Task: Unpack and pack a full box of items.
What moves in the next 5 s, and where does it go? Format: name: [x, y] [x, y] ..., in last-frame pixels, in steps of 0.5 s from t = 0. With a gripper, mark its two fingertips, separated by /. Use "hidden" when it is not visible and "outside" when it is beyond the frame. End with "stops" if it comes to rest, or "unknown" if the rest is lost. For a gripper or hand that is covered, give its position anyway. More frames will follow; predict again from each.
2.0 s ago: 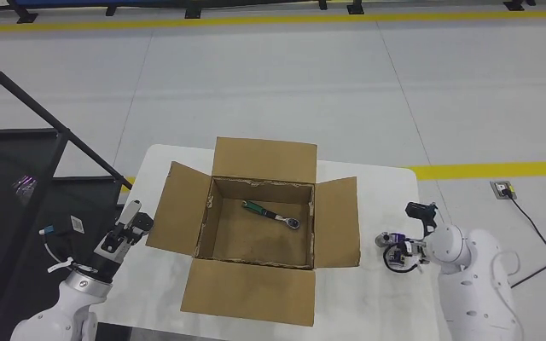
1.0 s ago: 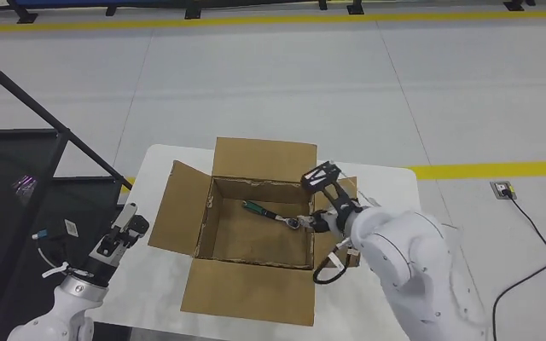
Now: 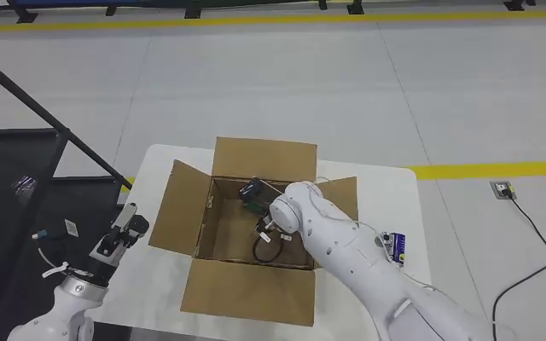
robot's right gripper: [250, 235]/[284, 207] [263, 234]/[298, 210] [261, 242]/[293, 215] [252, 236]/[285, 209] [262, 235]/[287, 214] [277, 229]/[284, 223] [278, 242]/[294, 227] [265, 236]/[288, 216] [266, 227]/[282, 216] [272, 228]/[278, 224] [273, 222]/[277, 219]

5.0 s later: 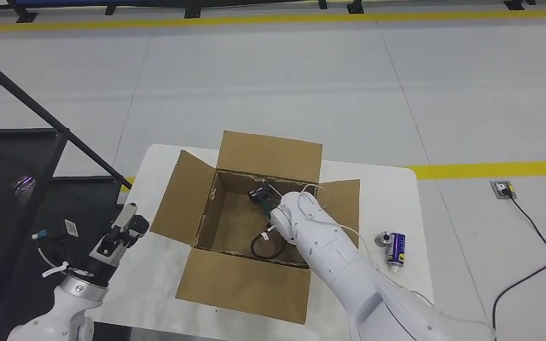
green-handled ratchet wrench: [277, 219] [276, 217] [265, 212] [267, 204] [322, 207] [375, 236] [370, 269] [372, 274] stops
robot's right gripper: [273, 222]/[277, 219] [272, 223]/[275, 221] [252, 211]/[255, 208] [244, 204]/[247, 200] [325, 201]/[330, 199] [374, 242]/[379, 242] [365, 272]/[369, 272] [368, 274]/[372, 274] [361, 273]/[380, 272] [360, 240]/[408, 249] [327, 222]/[363, 213]

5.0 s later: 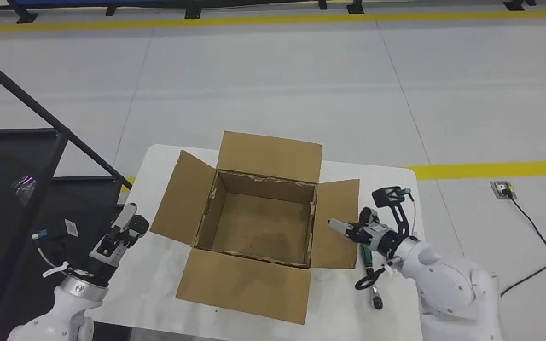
robot's left gripper: [140, 217]/[132, 204] [140, 217]/[132, 204] [140, 217]/[132, 204] [140, 217]/[132, 204] [129, 217]/[119, 199] [128, 217]/[114, 197] [129, 218]/[115, 198] [131, 216]/[116, 196] [130, 215]/[116, 195] [129, 214]/[114, 193] [127, 214]/[112, 193]
robot's right gripper: [327, 222]/[363, 213] [316, 205]/[350, 198] [330, 200]/[368, 196] [330, 209]/[370, 203] [347, 253]/[396, 233] [351, 284]/[397, 267] [345, 284]/[391, 269] [353, 281]/[381, 273] [360, 277]/[377, 273] [363, 276]/[374, 274] [369, 271]/[370, 270]

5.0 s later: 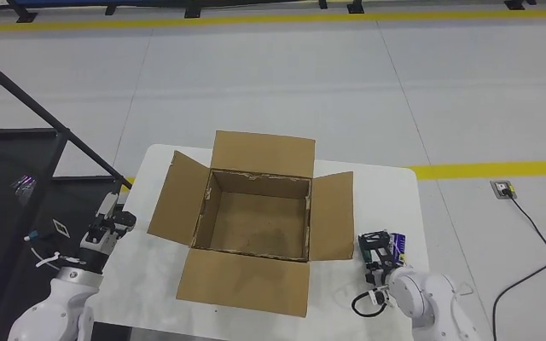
green-handled ratchet wrench: [372, 271] [383, 224] [317, 199] [241, 213] [248, 230] [255, 229] [258, 228] stops
robot's right gripper: [369, 271]/[370, 270] [402, 219]/[404, 219] [296, 188]/[298, 187] [244, 217]/[245, 216] [256, 225]/[257, 224] [253, 231]/[264, 221] [229, 223]/[242, 213] [319, 218]/[344, 210] [384, 249]/[432, 251] [378, 254]/[424, 257] [380, 254]/[409, 257]

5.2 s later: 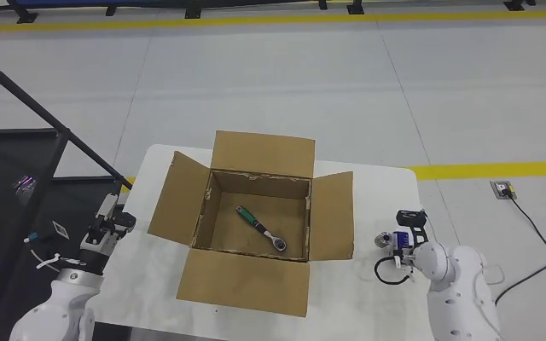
blue spray can: [400, 250] [352, 216] [288, 198] [255, 208] [260, 210] stops
silver metal socket: [383, 240] hidden hidden [383, 240] [383, 240] [383, 240] [383, 240] [383, 240] [383, 240] [382, 236] [348, 194]
robot's right gripper: [393, 252]/[405, 253] [392, 204]/[406, 204] [253, 213]/[264, 204] [256, 217]/[265, 210] [261, 219]/[274, 211] [254, 217]/[276, 202] [257, 226]/[289, 206] [360, 229]/[415, 230] [361, 232]/[404, 239] [377, 230]/[386, 231] [342, 192]/[354, 190]

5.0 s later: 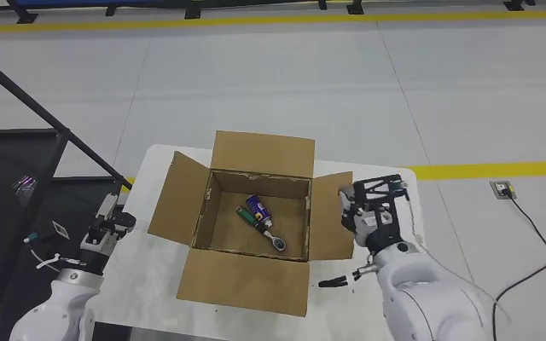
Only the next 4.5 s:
silver metal socket: [348, 194] hidden hidden hidden hidden hidden hidden [277, 223] hidden hidden
robot's left gripper: [126, 215]/[111, 194] [126, 215]/[111, 194] [126, 215]/[111, 194] [126, 215]/[111, 194] [143, 215]/[133, 197] [184, 222]/[187, 210] [210, 226]/[222, 215] [207, 221]/[219, 209] [160, 235]/[161, 219] [173, 286]/[179, 276]
robot's right gripper: [342, 192]/[354, 190] [264, 218]/[271, 212] [273, 225]/[279, 219] [268, 226]/[285, 212] [253, 221]/[289, 198] [246, 229]/[295, 202] [320, 201]/[358, 203] [313, 218]/[331, 209] [254, 221]/[282, 207] [245, 216]/[274, 206]

